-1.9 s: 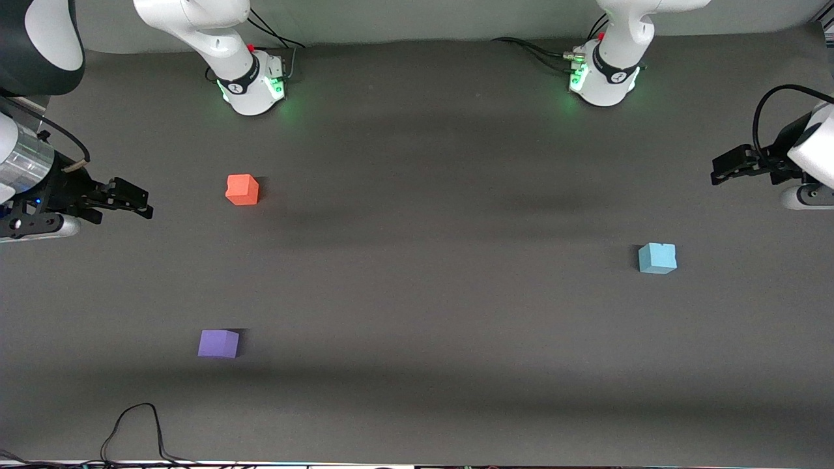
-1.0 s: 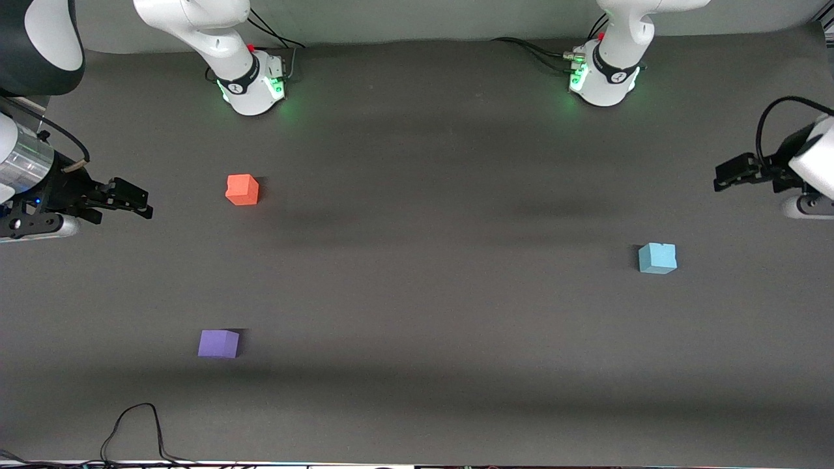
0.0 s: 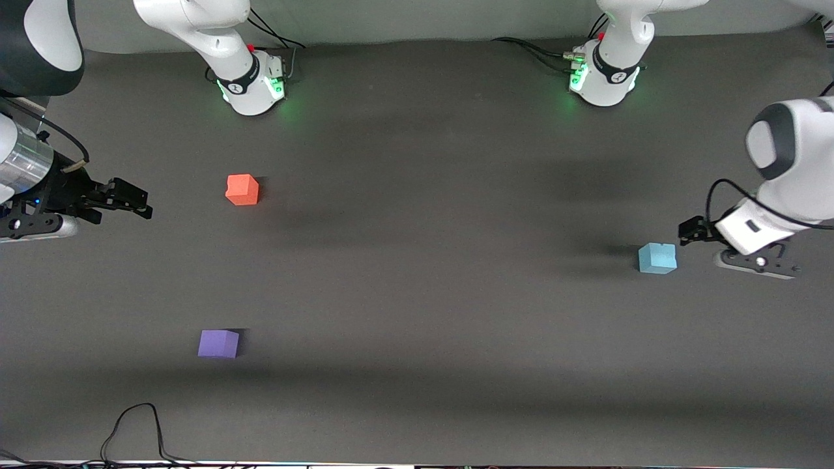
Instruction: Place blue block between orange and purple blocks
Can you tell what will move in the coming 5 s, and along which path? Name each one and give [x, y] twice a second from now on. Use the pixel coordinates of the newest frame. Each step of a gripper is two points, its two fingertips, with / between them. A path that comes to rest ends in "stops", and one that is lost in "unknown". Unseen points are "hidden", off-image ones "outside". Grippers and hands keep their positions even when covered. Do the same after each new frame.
light blue block: [657, 258] [657, 258] [657, 258] [657, 259] [673, 257] [590, 242] [466, 219] [418, 213] [404, 211] stops
robot's left gripper: [684, 242]/[729, 249] [655, 248]/[695, 256] [643, 258]/[680, 266] [644, 260]/[670, 265] [662, 260]/[685, 265] [589, 243]/[616, 244] [443, 223]/[466, 222] [395, 211]/[415, 210] [391, 221]/[424, 219] [476, 244]/[519, 241] [622, 245]/[671, 245]
robot's right gripper: [102, 219]/[148, 214] [102, 219]/[148, 214] [102, 219]/[148, 215] [102, 219]/[148, 215] [102, 219]/[148, 215] [101, 219]/[148, 215] [101, 219]/[147, 215] [104, 222]/[150, 218] [108, 224]/[152, 221] [127, 224]/[171, 218] [257, 192]/[302, 187]

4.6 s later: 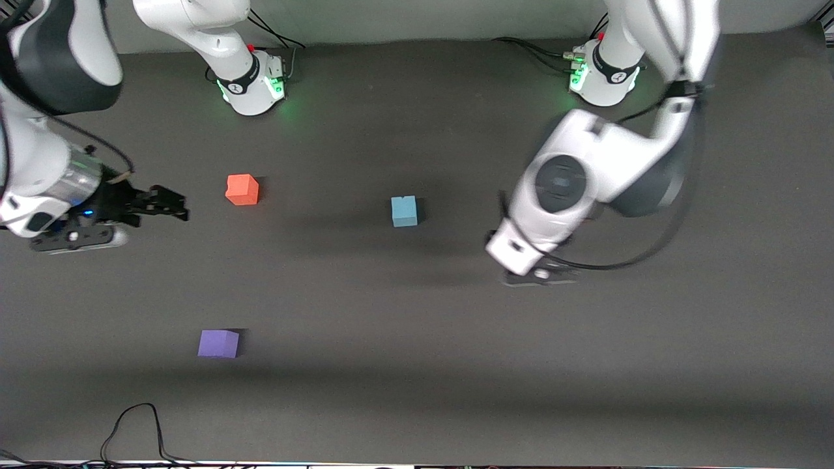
light blue block: [404, 211] [404, 211] [404, 211] [404, 211] [404, 211] [404, 211] [401, 211] [356, 208] [251, 220] [216, 240] [230, 257]
robot's left gripper: [505, 249]/[549, 245] [648, 240]/[698, 241] [716, 212]/[770, 217] [718, 196]/[775, 202] [719, 187]/[777, 193] [718, 184]/[776, 190] [710, 183]/[765, 191] [710, 184]/[767, 192] [714, 187]/[771, 194] stops
robot's right gripper: [144, 221]/[188, 216] [294, 185]/[338, 182] [374, 204]/[411, 201] [390, 199]/[424, 196] [390, 201]/[423, 198] [389, 204]/[421, 201] [395, 207]/[415, 205] [350, 198]/[374, 197] [214, 204]/[237, 203] [210, 236]/[231, 236] [225, 256]/[245, 254]

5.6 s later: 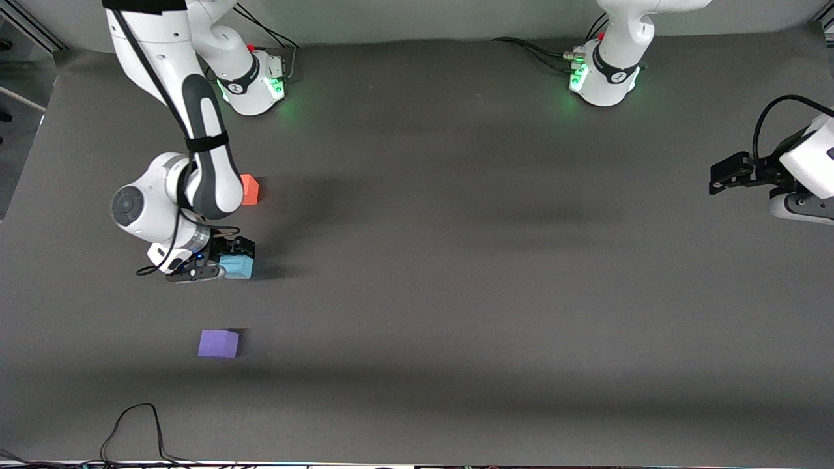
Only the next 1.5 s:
robot's right gripper: [220, 258]/[250, 255] [180, 253]/[217, 249] [146, 219]/[190, 214] [126, 179]/[170, 172]

